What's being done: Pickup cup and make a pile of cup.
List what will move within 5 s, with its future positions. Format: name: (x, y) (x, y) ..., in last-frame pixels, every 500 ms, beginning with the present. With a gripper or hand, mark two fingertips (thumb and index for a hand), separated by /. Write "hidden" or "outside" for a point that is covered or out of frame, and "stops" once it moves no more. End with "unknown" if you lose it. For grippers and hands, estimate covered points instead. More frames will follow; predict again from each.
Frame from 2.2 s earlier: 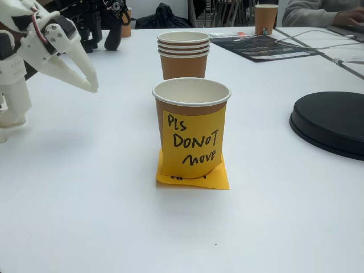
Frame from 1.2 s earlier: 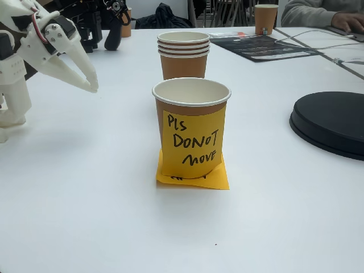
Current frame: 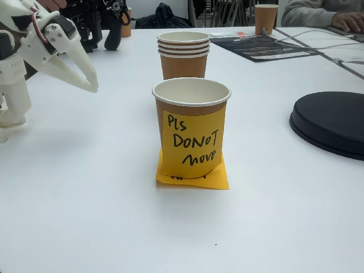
human hand on the left: (65, 5)/(59, 9) (127, 21)/(125, 36) (127, 22)/(125, 36) (128, 19)/(125, 33) (129, 15)/(126, 29) (129, 3)/(126, 16) (127, 0)/(129, 9) (131, 0)/(133, 4) (132, 0)/(134, 2) (129, 0)/(130, 2) (125, 0)/(128, 4)
human hand on the right: (348, 31)/(359, 31) (353, 22)/(362, 22) (353, 23)/(362, 24) (353, 23)/(362, 24) (353, 23)/(362, 24) (353, 23)/(362, 24) (353, 23)/(362, 24) (353, 23)/(362, 24) (353, 23)/(362, 24) (354, 25)/(363, 26) (357, 27)/(363, 28)
gripper: (96, 97)/(96, 97) (96, 97)/(96, 97) (96, 97)/(96, 97) (96, 97)/(96, 97) (92, 105)/(92, 105) (93, 90)/(93, 90) (118, 63)/(119, 62) (126, 60)/(151, 44) (145, 56)/(169, 41) (139, 60)/(163, 45) (127, 65)/(153, 50)

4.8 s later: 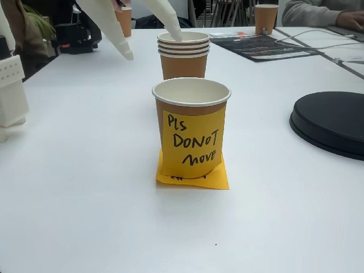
paper cup with yellow note: (191, 127) (191, 127) (191, 127) (191, 127) (191, 127) (191, 127) (191, 127) (191, 127) (191, 127) (189, 127) (179, 124)
human hand on the left: (125, 0)/(128, 2) (125, 0)/(128, 6) (131, 0)/(134, 7) outside outside outside outside outside outside outside outside
human hand on the right: (357, 28)/(363, 29) (358, 26)/(363, 27) (358, 26)/(363, 27) (356, 27)/(362, 27) (345, 29)/(356, 30) (345, 28)/(356, 29) (348, 23)/(357, 22) (353, 23)/(362, 24) stops
gripper: (128, 61)/(154, 46) (132, 70)/(157, 55) (141, 74)/(165, 59) (141, 88)/(165, 72) (136, 104)/(162, 86) (146, 105)/(171, 87) (151, 106)/(172, 88) (149, 114)/(170, 95) (148, 119)/(168, 100) (142, 128)/(153, 119) (145, 127)/(145, 127)

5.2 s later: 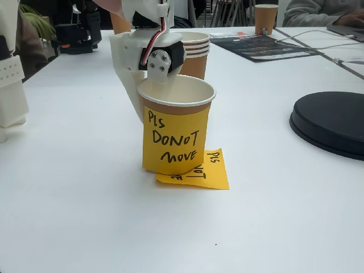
paper cup with yellow note: (175, 123) (182, 74) (188, 25) (182, 2) hidden hidden hidden (170, 0) (171, 0) stops
gripper: (145, 125)/(145, 125) (158, 72)/(158, 72) (165, 24)/(165, 24) outside outside outside outside outside outside outside outside

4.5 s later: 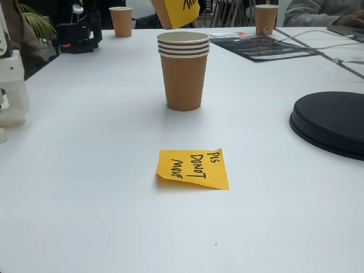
paper cup with yellow note: (172, 0) (174, 0) (176, 0) (177, 5) (178, 8) (177, 10) (176, 11) (175, 12) (175, 18) (176, 27) (177, 36)
gripper: outside outside outside (158, 5)/(158, 5) (158, 5)/(158, 5) (158, 7)/(158, 7) (157, 9)/(157, 9) (157, 9)/(157, 9) (154, 10)/(154, 10) (154, 18)/(154, 18) (155, 29)/(154, 28)

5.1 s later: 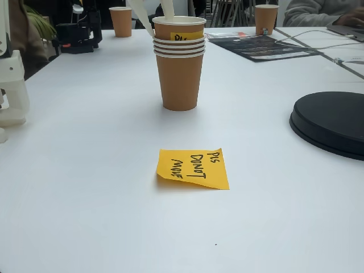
human hand on the left: outside outside outside outside outside (129, 0)/(130, 7) (133, 0)/(135, 6) (135, 0)/(137, 8) (134, 2)/(136, 14) (132, 6)/(134, 23) (131, 11)/(131, 32)
gripper: (155, 30)/(152, 27) (153, 25)/(144, 13) (140, 35)/(134, 22) (139, 26)/(139, 13) (117, 38)/(128, 24) (123, 43)/(136, 26) (126, 45)/(133, 35) (139, 38)/(140, 36) (128, 45)/(128, 45) (118, 67)/(118, 67) (112, 84)/(112, 84)

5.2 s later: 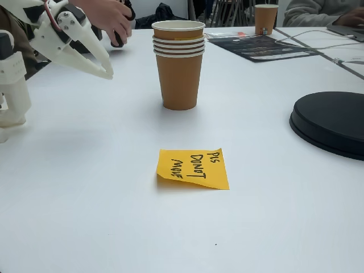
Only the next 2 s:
human hand on the left: (131, 14)/(130, 35) (130, 16)/(129, 38) (128, 18)/(126, 38) (127, 18)/(126, 39) (117, 20)/(114, 35)
gripper: (113, 82)/(113, 82) (112, 90)/(112, 90) (108, 91)/(108, 91) (102, 93)/(102, 93) (102, 93)/(102, 93)

